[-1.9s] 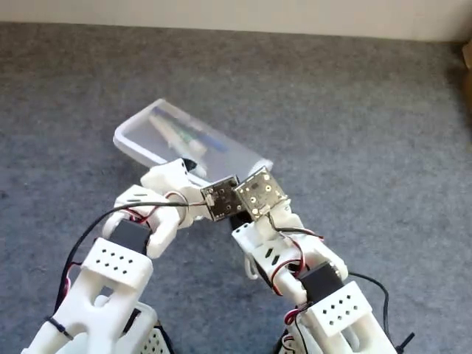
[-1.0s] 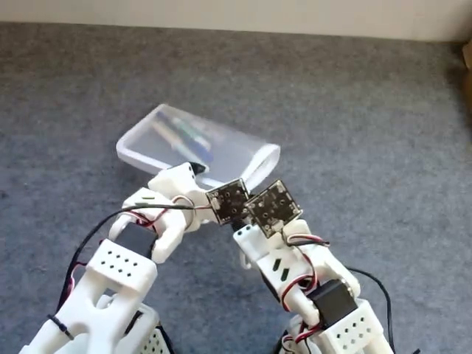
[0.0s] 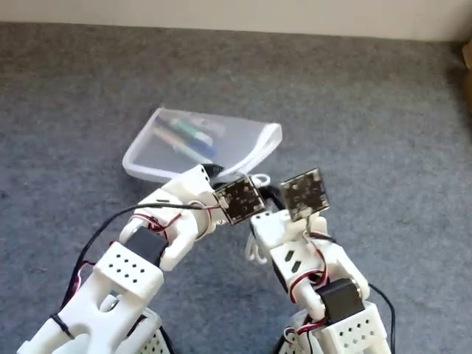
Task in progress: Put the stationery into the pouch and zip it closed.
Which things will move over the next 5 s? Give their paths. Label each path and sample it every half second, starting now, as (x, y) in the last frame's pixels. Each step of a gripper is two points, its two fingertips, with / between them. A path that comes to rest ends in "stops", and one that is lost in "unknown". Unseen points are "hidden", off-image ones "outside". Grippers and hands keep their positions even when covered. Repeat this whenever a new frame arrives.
translucent zipper pouch: (199, 146) (201, 148) (199, 150) (198, 152) (197, 153) (196, 154) (189, 159) (188, 159) (189, 160) stops
left gripper: (224, 167)/(226, 176) (225, 164)/(228, 172) (222, 165)/(226, 173) (220, 166)/(224, 174) (218, 168)/(222, 175) (216, 169)/(221, 176) (200, 173)/(205, 180) (199, 173)/(204, 180) (200, 175)/(206, 181) (201, 177)/(207, 183) (202, 178)/(208, 184)
right gripper: (253, 189)/(259, 186) (257, 170)/(263, 167) (263, 163)/(271, 160) (269, 156)/(278, 153) (272, 153)/(281, 151) (274, 153)/(282, 150) (298, 150)/(304, 150) (247, 194)/(278, 184) (250, 183)/(273, 175) (252, 172)/(269, 167) (255, 161)/(264, 159)

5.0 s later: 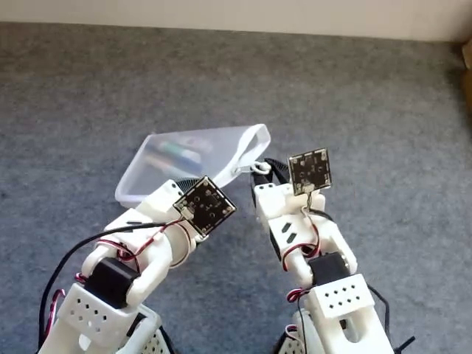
translucent zipper pouch: (190, 162) (186, 168) (182, 173) (178, 179) (176, 184) (164, 156) (122, 127) (130, 142) (146, 163) (144, 189) (130, 222)
left gripper: (202, 178)/(208, 184) (199, 184)/(204, 191) (192, 191)/(198, 197) (183, 198)/(190, 205) (177, 203)/(183, 209) (151, 173)/(161, 179) (118, 142)/(128, 146) (140, 147)/(151, 152) (162, 158)/(181, 166) (155, 159)/(181, 168) (135, 157)/(156, 161)
right gripper: (255, 161)/(264, 159) (260, 160)/(269, 157) (264, 157)/(274, 155) (269, 154)/(278, 152) (273, 151)/(284, 149) (276, 167)/(307, 163) (277, 171)/(317, 167) stops

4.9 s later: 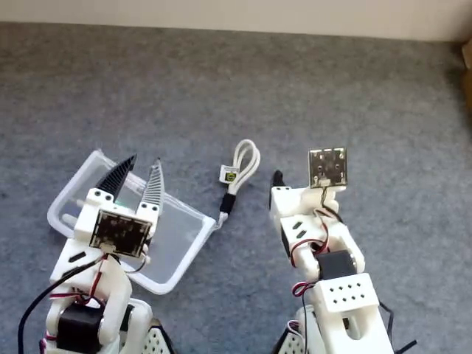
left gripper: (136, 153)/(159, 158) (130, 169)/(147, 173) (123, 185)/(136, 187) (117, 201)/(125, 202) (121, 223)/(129, 226) (122, 236)/(130, 239) (115, 241)/(123, 243) (111, 242)/(119, 244) stops
right gripper: (277, 170)/(319, 167) (275, 171)/(305, 168) (273, 171)/(291, 169) (271, 172)/(277, 170) (271, 216)/(277, 214) (272, 245)/(278, 242) (273, 253)/(279, 250) stops

